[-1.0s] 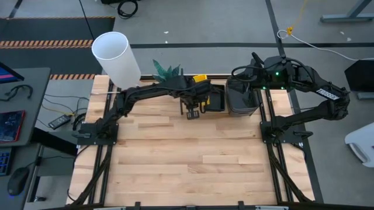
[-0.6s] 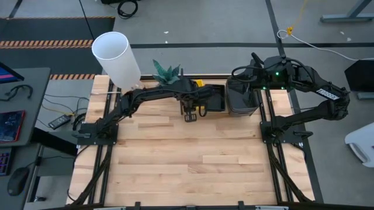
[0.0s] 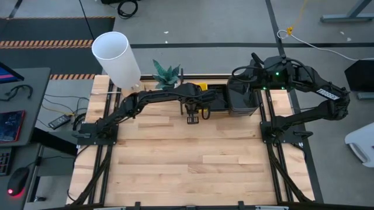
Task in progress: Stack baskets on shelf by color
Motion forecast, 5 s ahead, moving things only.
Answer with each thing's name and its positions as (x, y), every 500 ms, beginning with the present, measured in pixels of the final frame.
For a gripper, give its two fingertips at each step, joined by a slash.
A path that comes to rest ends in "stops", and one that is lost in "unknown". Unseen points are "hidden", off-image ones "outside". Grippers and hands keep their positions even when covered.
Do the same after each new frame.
robot's left gripper: (194, 109)/(194, 110) (192, 104)/(193, 111) (203, 106)/(204, 110) (202, 110)/(202, 112) (195, 108)/(195, 109) (183, 98)/(183, 98) (161, 105)/(161, 106) (151, 116)/(150, 116) (142, 108)/(142, 108) (152, 120)/(152, 121) (151, 132)/(151, 133)
robot's right gripper: (228, 88)/(230, 80) (229, 88)/(231, 80) (237, 98)/(238, 91) (235, 111)/(234, 106) (231, 122)/(230, 118) stops

